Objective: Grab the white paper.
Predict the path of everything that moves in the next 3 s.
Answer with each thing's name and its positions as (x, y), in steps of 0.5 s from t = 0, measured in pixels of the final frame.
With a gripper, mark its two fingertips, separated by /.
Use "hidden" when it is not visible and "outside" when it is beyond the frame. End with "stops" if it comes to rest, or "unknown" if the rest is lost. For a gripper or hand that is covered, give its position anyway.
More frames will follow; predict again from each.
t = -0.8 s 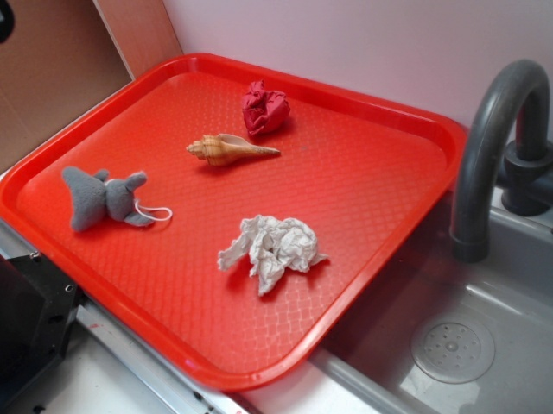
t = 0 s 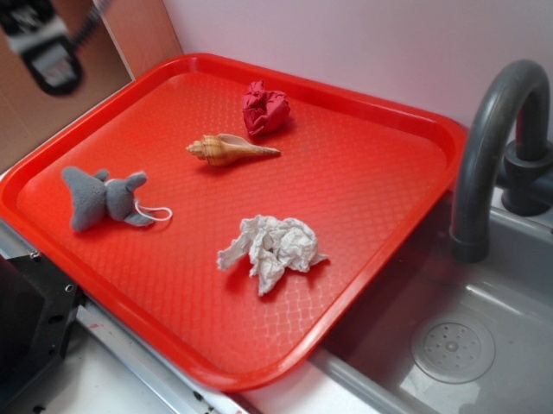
crumpled white paper: (273, 249) (273, 249) (273, 249) (284, 246) (278, 232) (230, 175) (187, 62)
robot's right gripper: (55, 33)/(75, 71) (171, 98)/(183, 155) (239, 171)/(262, 221) (275, 222)/(296, 271) (279, 238)/(294, 271) (239, 157)/(250, 172) (130, 13)/(147, 16)

